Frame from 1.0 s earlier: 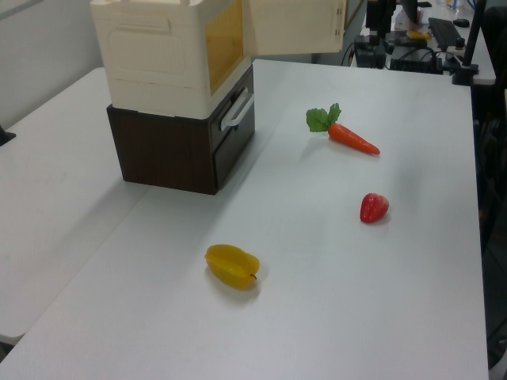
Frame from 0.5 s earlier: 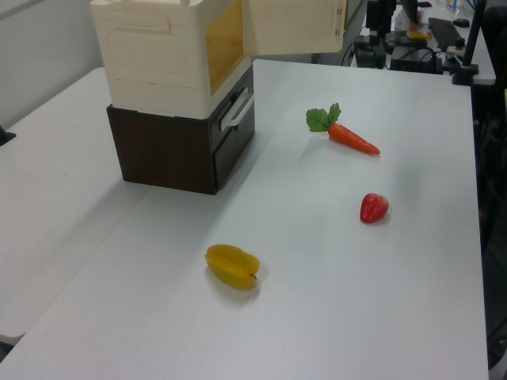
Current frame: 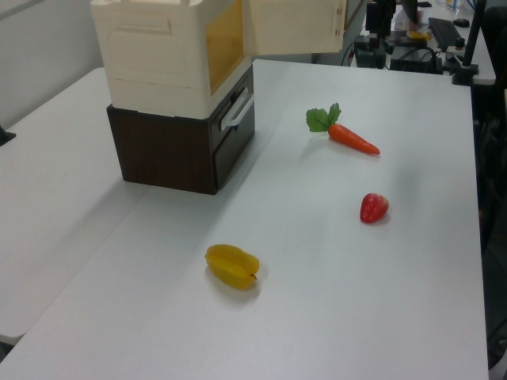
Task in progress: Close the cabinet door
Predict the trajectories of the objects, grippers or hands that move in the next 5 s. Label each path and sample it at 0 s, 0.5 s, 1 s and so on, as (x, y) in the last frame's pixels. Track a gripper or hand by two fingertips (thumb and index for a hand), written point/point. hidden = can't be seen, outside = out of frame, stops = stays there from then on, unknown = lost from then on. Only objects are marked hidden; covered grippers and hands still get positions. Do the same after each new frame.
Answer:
cream cabinet door with orange handle: (296, 22) (296, 22) (296, 22) (296, 22) (296, 22) (296, 22) (296, 22) (296, 22) (296, 22) (293, 31) (280, 38)
gripper: (386, 36)/(375, 48) (385, 38)/(375, 49) (385, 40)/(375, 50) (382, 44)/(381, 46) (384, 39)/(384, 39) (384, 27)/(384, 28) (388, 10)/(389, 10) (362, 13)/(362, 13) (343, 19)/(343, 19) (323, 27)/(323, 28) (303, 40)/(303, 40)

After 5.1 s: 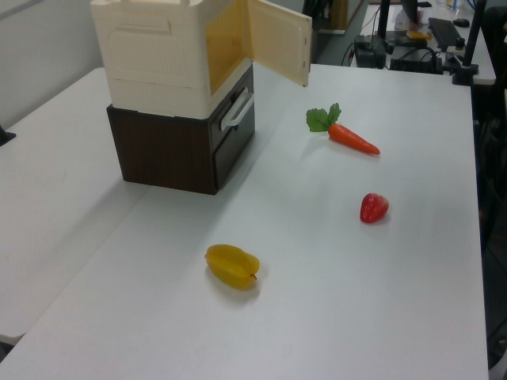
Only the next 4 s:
cream cabinet door with orange handle: (279, 39) (274, 40) (257, 43) (236, 44) (229, 44) stops
human hand: outside outside (503, 22)/(499, 29) (499, 21)/(494, 26) (497, 17)/(491, 23) (495, 19)/(490, 23) (503, 23)/(499, 28) outside outside
gripper: (301, 42)/(301, 42) (290, 51)/(290, 52) (263, 58)/(263, 58) (239, 65)/(239, 65) (227, 58)/(227, 58) (221, 59)/(221, 60) (220, 59)/(220, 59) (266, 64)/(265, 64) (349, 64)/(338, 70)

